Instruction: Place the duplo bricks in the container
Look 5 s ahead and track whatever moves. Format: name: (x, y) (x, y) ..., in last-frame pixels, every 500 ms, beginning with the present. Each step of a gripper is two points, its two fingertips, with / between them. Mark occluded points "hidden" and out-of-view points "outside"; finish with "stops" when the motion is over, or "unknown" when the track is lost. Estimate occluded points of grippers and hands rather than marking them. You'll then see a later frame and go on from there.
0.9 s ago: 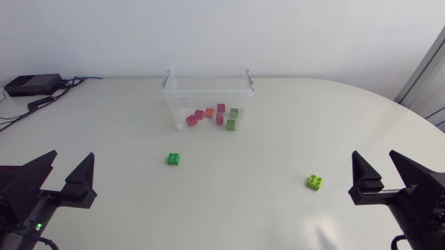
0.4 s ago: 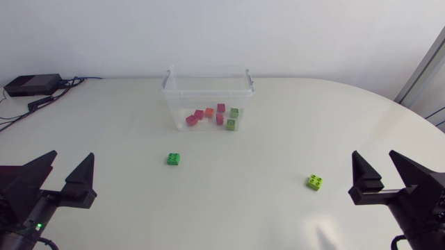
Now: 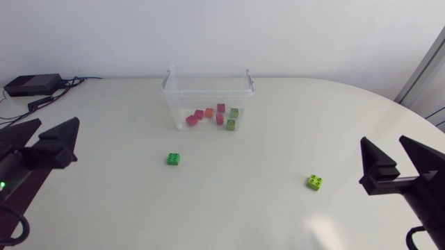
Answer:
green duplo brick: (173, 159) (173, 159) (173, 159) (173, 159) (173, 159) (175, 155) hidden hidden hidden (186, 110) (186, 110)
lime duplo brick: (314, 182) (314, 182) (314, 182) (314, 182) (314, 182) (314, 182) (310, 175) (305, 169) (287, 132) (251, 74) (225, 66)
robot's left gripper: (44, 124)/(85, 124) (103, 126)/(135, 129) (146, 148)/(172, 151) (162, 153)/(184, 157) (165, 162)/(180, 164) (172, 155)/(180, 156) (180, 110)/(190, 111) (193, 80)/(202, 81) (176, 75)/(197, 78) (141, 71)/(171, 75) (107, 89)/(142, 96)
robot's right gripper: (356, 142)/(396, 141) (345, 132)/(383, 131) (335, 144)/(367, 147) (328, 155)/(358, 149) (317, 163)/(343, 154) (310, 188)/(324, 171) (309, 192)/(318, 179) (312, 189)/(317, 183) (286, 147)/(292, 139) (246, 79)/(253, 74) (219, 67)/(227, 62)

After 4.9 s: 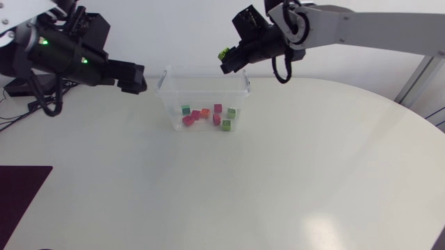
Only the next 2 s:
lime duplo brick: (225, 55) (222, 111) stops
robot's left gripper: (115, 86)/(148, 93) (89, 107)/(126, 116) (57, 119)/(97, 127) (42, 132)/(85, 138) (40, 141)/(83, 145)
robot's right gripper: (222, 66)/(230, 61) (213, 75)/(232, 63) (288, 55)/(321, 41) (360, 100)/(404, 90) (363, 128)/(408, 122)

